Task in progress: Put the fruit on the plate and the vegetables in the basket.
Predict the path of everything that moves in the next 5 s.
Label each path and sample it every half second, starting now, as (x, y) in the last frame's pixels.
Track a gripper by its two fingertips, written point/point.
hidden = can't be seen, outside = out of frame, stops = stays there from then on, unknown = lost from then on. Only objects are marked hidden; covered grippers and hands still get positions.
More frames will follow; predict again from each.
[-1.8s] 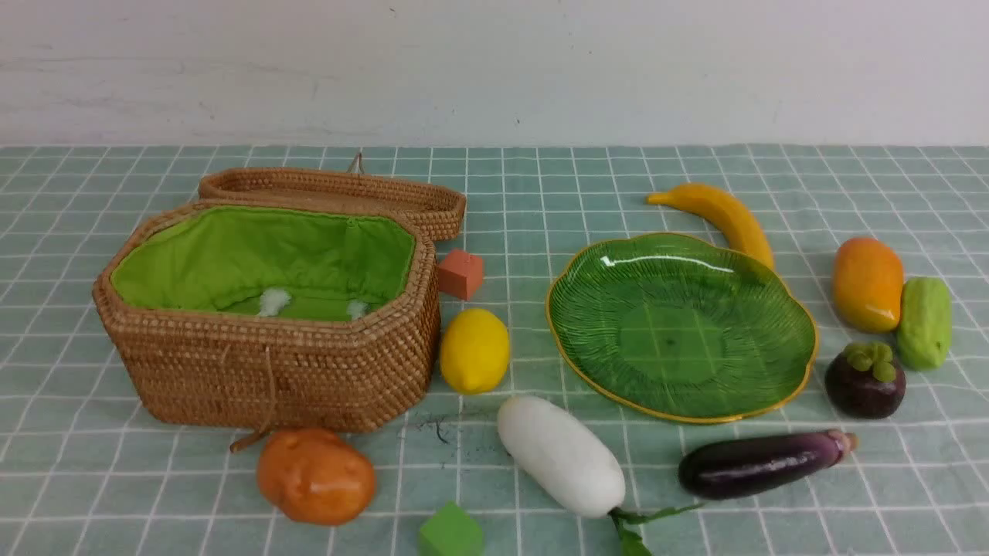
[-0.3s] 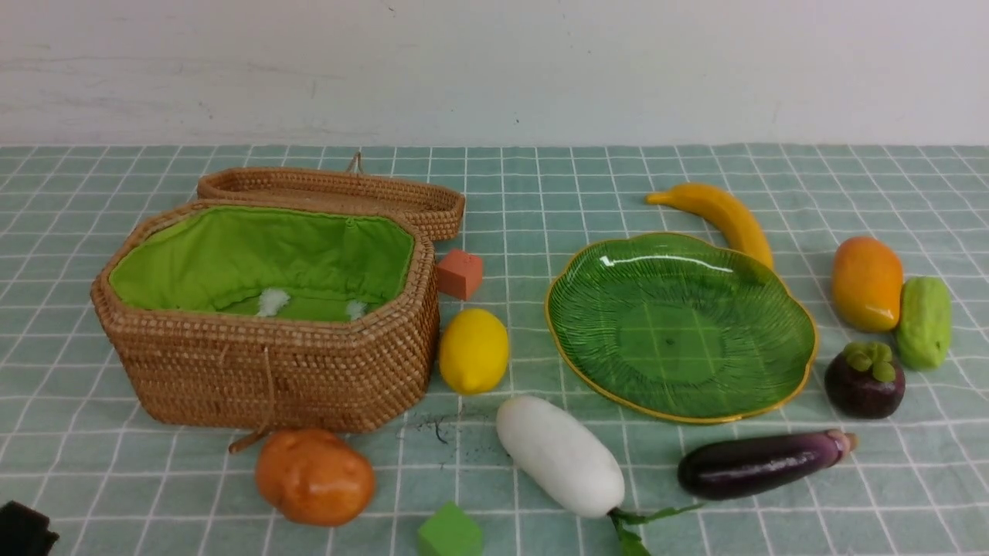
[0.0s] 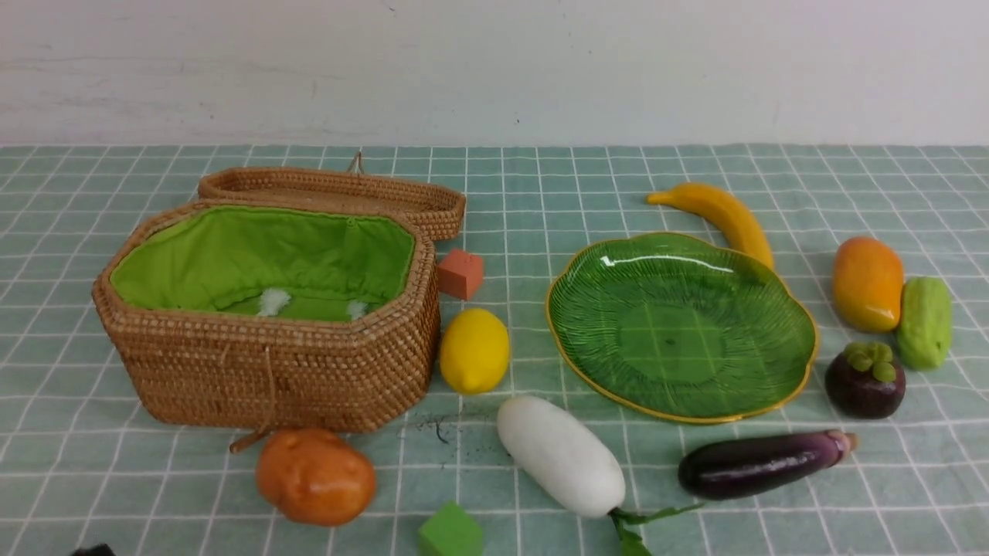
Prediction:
orange-brown potato: (315, 476) (315, 476) (315, 476) (318, 478) (318, 479) (320, 479) (321, 482) (315, 488) (310, 487) (311, 486) (297, 492)
robot's left gripper: outside outside (280, 527)/(280, 527) (268, 517)/(343, 498) (260, 474)/(343, 433) (263, 475)/(340, 435) (264, 477)/(338, 434) (267, 499)/(343, 456) (265, 493)/(342, 455) (268, 495)/(340, 459) (248, 499)/(323, 462)

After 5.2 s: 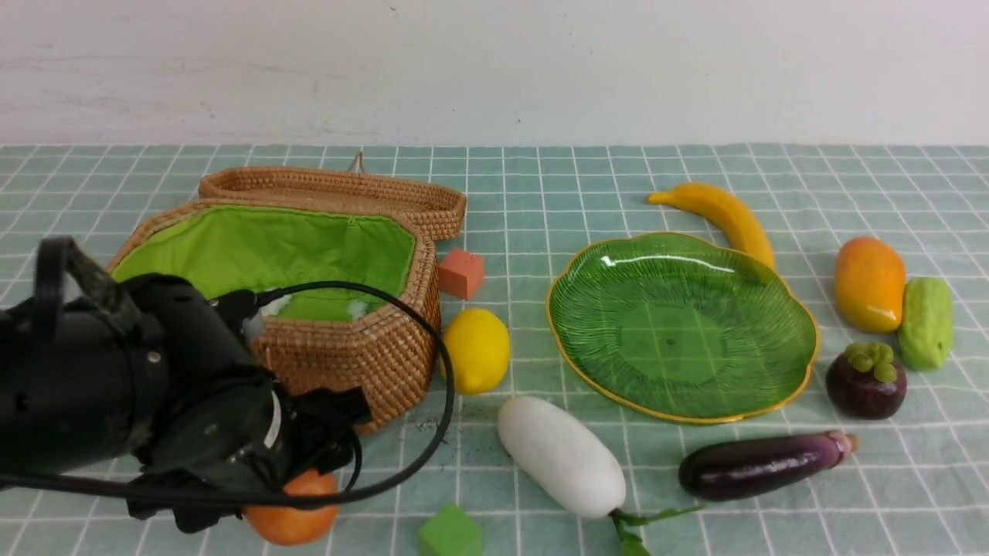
orange-brown potato: (287, 496) (269, 398) (251, 299) (258, 268) (271, 254) (266, 286) hidden (294, 326) hidden (270, 320) (270, 320)
robot's left gripper: (243, 493)/(322, 458) (203, 505)/(295, 510) (231, 255)/(264, 344) (236, 207)/(261, 281) (249, 213)/(270, 284) (232, 191)/(270, 268) (277, 237)/(314, 261) (506, 421)/(507, 422) (587, 414)/(579, 468) (581, 436)/(557, 502) (585, 442)/(563, 504)

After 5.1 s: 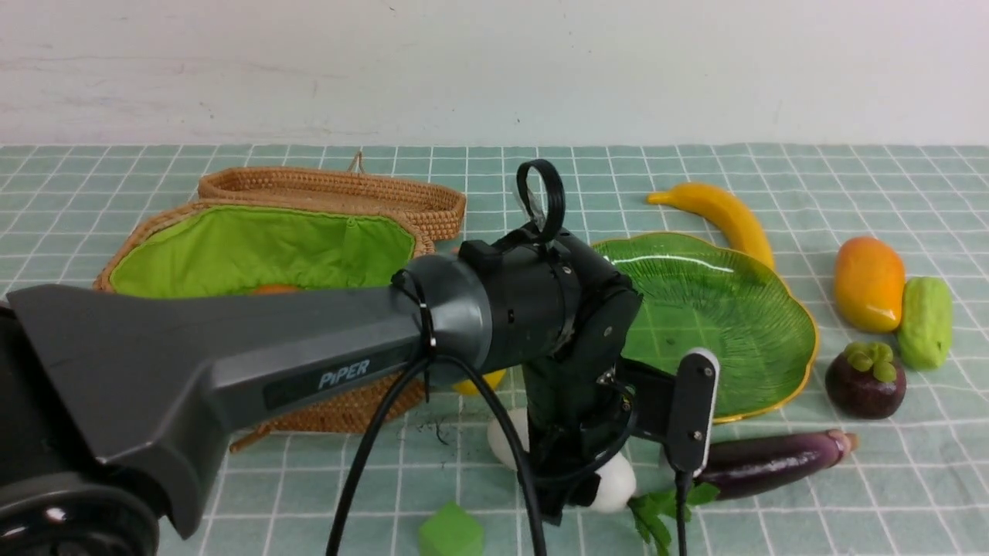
orange-brown potato: (270, 320) (270, 320) hidden (270, 320) (270, 320) (270, 322) (259, 324) (244, 324) hidden (244, 324) (244, 324)
white radish: (562, 460) (553, 494) (553, 488) (552, 491) (405, 314) (300, 232) (281, 274) (289, 280) hidden (287, 286) (287, 286)
robot's left gripper: (589, 438)/(572, 501) (551, 328)/(551, 328) (576, 435)/(568, 485) (572, 471)/(559, 536) (551, 318)/(555, 391) (281, 187)/(301, 251) (252, 213)/(280, 287) (512, 382)/(513, 382) (483, 307)/(538, 347) (466, 311)/(517, 351) (455, 316)/(507, 356)

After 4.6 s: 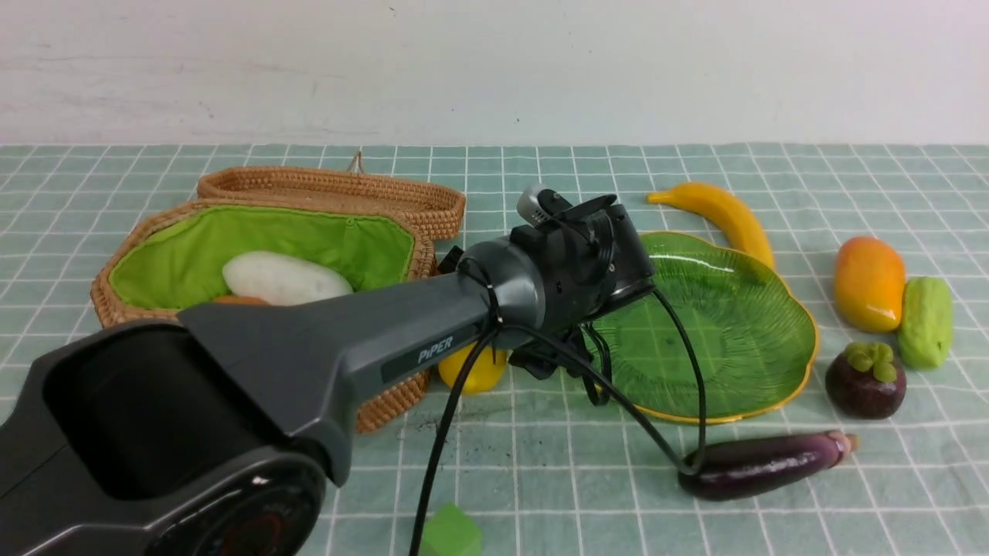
yellow lemon: (474, 351) (473, 350) (471, 350) (471, 348) (478, 344) (484, 343) (487, 343) (495, 326) (557, 315) (686, 352) (682, 361)
robot's left gripper: (466, 313)/(517, 352) (455, 315)/(506, 355) (454, 308)/(507, 347) (454, 328)/(508, 365) (465, 323)/(518, 357) (466, 328)/(522, 365) (468, 325)/(524, 362) (465, 328)/(517, 362) (586, 284)/(645, 331) (673, 325)/(718, 377) (661, 301)/(713, 365)

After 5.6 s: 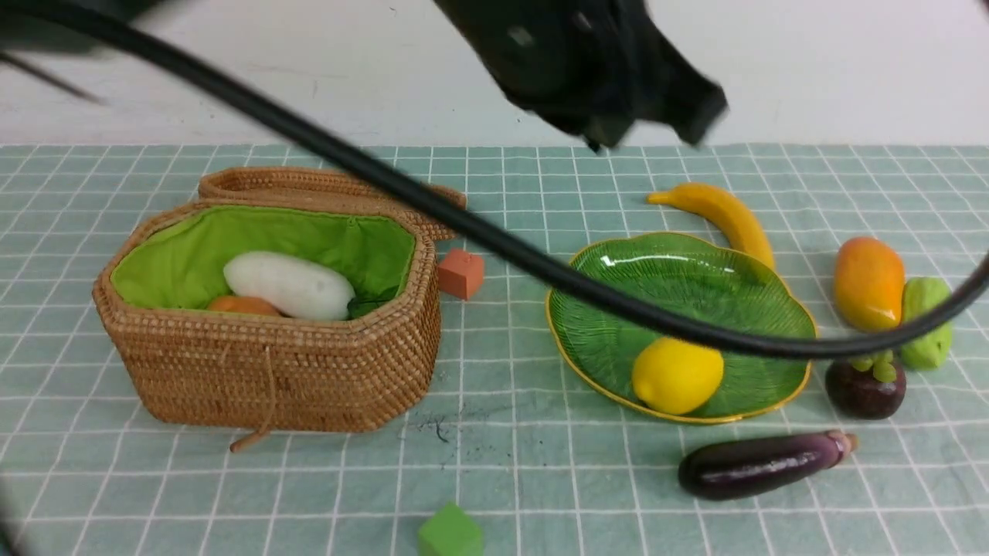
purple eggplant: (765, 465) (765, 465) (765, 465) (764, 464) (762, 463) (728, 416) (688, 360) (689, 356) (674, 327) (496, 206) (308, 169)
robot's left gripper: (609, 120)/(609, 120) (347, 305)/(347, 305) outside outside outside outside outside outside (62, 472)/(62, 472) (33, 440)/(33, 440) outside
robot's right gripper: outside (875, 411)/(900, 394) (867, 486)/(874, 443) (806, 492)/(801, 432) (795, 500)/(788, 455) (807, 517)/(802, 474) (715, 421)/(728, 375) (716, 420)/(730, 374) (691, 394)/(714, 355) (519, 260)/(550, 236) (271, 215)/(302, 190)

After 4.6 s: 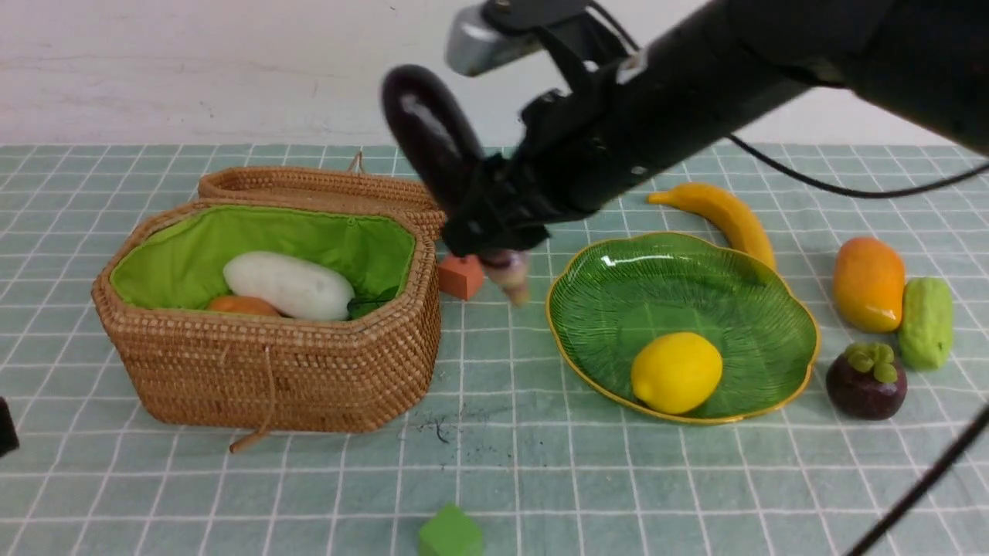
purple eggplant: (453, 178) (272, 167) (276, 276) (278, 320) stops
dark purple mangosteen: (865, 381) hidden (865, 381) (865, 381) (865, 381) (876, 377) (830, 351) (783, 325) (757, 324) (745, 340) (738, 348)
robot's left gripper: (0, 418)/(0, 418) outside outside outside outside (87, 550)/(88, 551) (86, 541)/(87, 543) (66, 464)/(68, 467) (68, 467)/(69, 471) (68, 468)/(71, 474) (70, 474)/(73, 481)
robot's right gripper: (446, 243)/(477, 220) (279, 226)/(309, 199) (386, 187)/(437, 134) (818, 52)/(829, 48) (863, 356)/(932, 332) (844, 384)/(901, 354) (834, 404)/(882, 379) (750, 299)/(811, 294) (727, 293)/(797, 285) (945, 284)/outside (914, 288)/(978, 313)

